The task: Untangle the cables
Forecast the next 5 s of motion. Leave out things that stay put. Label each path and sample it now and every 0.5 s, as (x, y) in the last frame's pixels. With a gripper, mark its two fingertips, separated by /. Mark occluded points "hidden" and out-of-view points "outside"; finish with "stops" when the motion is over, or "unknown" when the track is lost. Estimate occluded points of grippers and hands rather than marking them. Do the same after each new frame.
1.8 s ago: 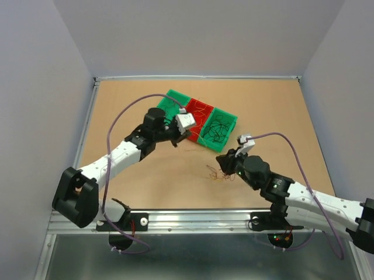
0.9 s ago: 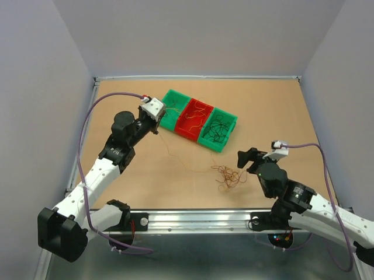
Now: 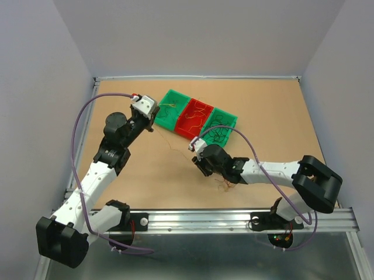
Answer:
reddish-brown cable: (227, 179) (212, 166) (202, 159) (200, 157) (200, 157) (200, 157) (200, 157) (200, 157) (200, 157) (197, 158) (187, 159)
thin yellow cable: (176, 144) (185, 129) (186, 117) (185, 112) (189, 115) (193, 117) (195, 115) (196, 114) (198, 111) stops
thin yellow cable: (226, 181) (210, 167) (200, 159) (198, 157) (198, 157) (198, 157) (198, 157) (198, 157) (198, 157) (196, 159) (186, 159)
robot's left gripper: (158, 106)/(158, 106) (154, 105)/(154, 105) (156, 106)/(156, 106) (163, 105)/(163, 105) (178, 97)/(178, 97) (191, 118)/(191, 118) (183, 111)/(189, 114) (180, 117)/(187, 125) (196, 133)/(202, 145) (190, 140)/(197, 149) (191, 152)/(191, 152)
robot's right gripper: (198, 165)/(200, 163) (189, 143)/(189, 143) (187, 118)/(187, 118) (178, 88)/(178, 88) (176, 84)/(176, 84) (197, 105)/(197, 105) (206, 104)/(206, 104) (201, 106)/(201, 106) (203, 99)/(203, 99) (204, 96)/(204, 96) (206, 95)/(206, 95)

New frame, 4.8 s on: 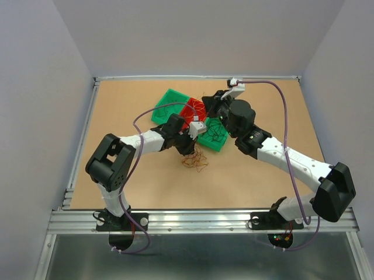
reddish-brown cable: (195, 159) (175, 158) (154, 157) (138, 155) (138, 153) (137, 151) (137, 151) (137, 151) (139, 150) (132, 152) (121, 155)
thin yellow cable: (194, 160) (173, 159) (153, 158) (136, 157) (134, 154) (133, 152) (133, 152) (133, 152) (136, 151) (130, 153) (120, 155)
robot's left gripper: (194, 152)/(194, 152) (180, 149)/(180, 149) (148, 149)/(148, 149) (119, 153)/(119, 153) (107, 155)/(108, 157) (125, 122)/(133, 136) (158, 131)/(164, 145) (166, 129)/(172, 142) (170, 132)/(174, 139) (158, 146)/(158, 146) (134, 143)/(134, 143)
robot's right gripper: (204, 96)/(204, 96) (206, 94)/(206, 94) (201, 86)/(201, 86) (205, 81)/(205, 81) (209, 79)/(209, 79) (199, 86)/(199, 86) (199, 86)/(199, 86) (199, 85)/(199, 85) (199, 84)/(199, 84) (207, 79)/(207, 79) (207, 80)/(207, 80)

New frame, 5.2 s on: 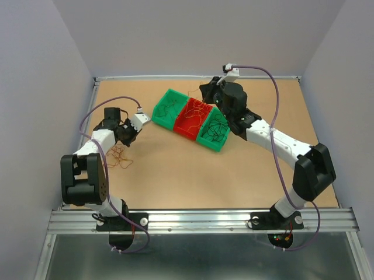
green and red three-compartment bin: (195, 120) (195, 120) (195, 120) (196, 122) (198, 126) stops
thin yellow cable: (196, 107) (193, 113) (191, 119) (192, 121) (193, 125) (195, 127) (195, 127) (195, 127) (195, 127) (199, 124) (204, 122)
robot's left gripper: (135, 139)/(135, 139) (142, 131)/(145, 134) (151, 123)/(156, 127) (168, 97)/(177, 102) (179, 102)/(187, 107) (181, 107)/(187, 111) (174, 100)/(185, 105) (180, 106)/(186, 109) (184, 111)/(184, 111) (194, 112)/(194, 112) (203, 118)/(203, 118)
robot's right gripper: (201, 85)/(201, 85) (198, 102)/(198, 102) (191, 117)/(191, 117) (199, 128)/(199, 128) (198, 126)/(198, 126) (197, 121)/(197, 121) (198, 121)/(198, 121) (199, 123)/(199, 123) (195, 124)/(202, 123) (203, 115)/(218, 114) (221, 115)/(238, 117)

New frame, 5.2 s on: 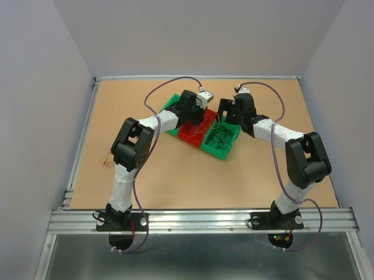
green and red three-compartment bin: (200, 127) (198, 125) (196, 124) (194, 123) (190, 122) (190, 122) (189, 122) (189, 122) (191, 123) (200, 130) (200, 130)
thin yellow cable: (206, 122) (206, 120) (204, 120) (200, 120) (194, 118) (191, 119) (190, 124) (187, 121) (188, 124) (196, 130) (196, 130)
robot's left gripper: (203, 120)/(203, 120) (202, 122)/(202, 122) (195, 113)/(200, 116) (194, 111)/(198, 114) (194, 116)/(194, 116) (191, 114)/(194, 116) (183, 111)/(189, 114) (174, 105)/(180, 108) (169, 100)/(175, 103) (173, 106)/(180, 109) (182, 115)/(182, 115)
robot's right gripper: (216, 115)/(232, 117) (211, 111)/(223, 111) (207, 115)/(216, 114) (200, 114)/(209, 111) (186, 123)/(187, 123) (187, 124)/(187, 124) (192, 125)/(192, 125) (189, 118)/(189, 118) (195, 121)/(195, 121) (199, 124)/(199, 124) (199, 125)/(199, 125)

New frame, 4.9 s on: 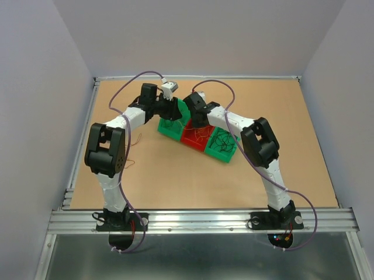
reddish-brown cable: (123, 155) (123, 155) (123, 155) (123, 155) (123, 155) (123, 155) (123, 155) (123, 155) (123, 155) (124, 152) (167, 120)
thin yellow cable: (120, 156) (120, 156) (120, 156) hidden (120, 156) (120, 156) (120, 156) (120, 156) (120, 156) (123, 152) (167, 121)
robot's left gripper: (178, 114)/(182, 116) (183, 117)/(183, 117) (192, 120)/(192, 120) (193, 121)/(193, 121) (209, 123)/(209, 123) (207, 131)/(207, 131) (199, 124)/(205, 129) (184, 115)/(196, 128) (119, 130)/(135, 142) (122, 151)/(122, 151) (160, 117)/(160, 117)
robot's right gripper: (199, 125)/(199, 125) (202, 117)/(202, 117) (204, 105)/(209, 106) (215, 108)/(229, 110) (223, 108)/(236, 110) (229, 109)/(242, 112) (228, 109)/(242, 112) (226, 109)/(242, 113) (225, 112)/(243, 115) (225, 112)/(242, 115) (209, 122)/(222, 118)

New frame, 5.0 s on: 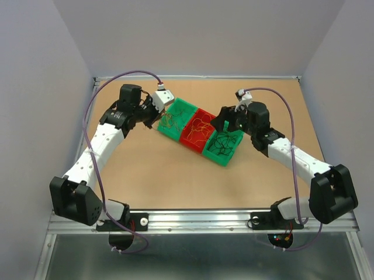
reddish-brown cable: (167, 120) (192, 118) (196, 120) (198, 121) (217, 102) (210, 110) (201, 124) (199, 125) (179, 114) (148, 98) (144, 99)
thin yellow cable: (167, 121) (192, 120) (195, 122) (197, 123) (216, 107) (210, 113) (200, 125) (198, 126) (197, 119) (231, 108) (284, 108)
robot's left gripper: (160, 117)/(160, 117) (189, 115)/(189, 115) (193, 115)/(193, 115) (192, 118)/(192, 118) (145, 99)/(149, 101) (172, 108)/(181, 121) (181, 111)/(188, 127) (184, 116)/(191, 128) (184, 122)/(184, 122) (131, 98)/(131, 98) (132, 96)/(132, 96)
robot's right gripper: (209, 122)/(222, 118) (200, 126)/(207, 117) (194, 131)/(199, 123) (196, 121)/(196, 121) (223, 108)/(223, 108) (215, 114)/(215, 114) (207, 124)/(207, 124) (205, 125)/(205, 125) (212, 119)/(212, 119) (283, 119)/(283, 119) (245, 117)/(245, 117)

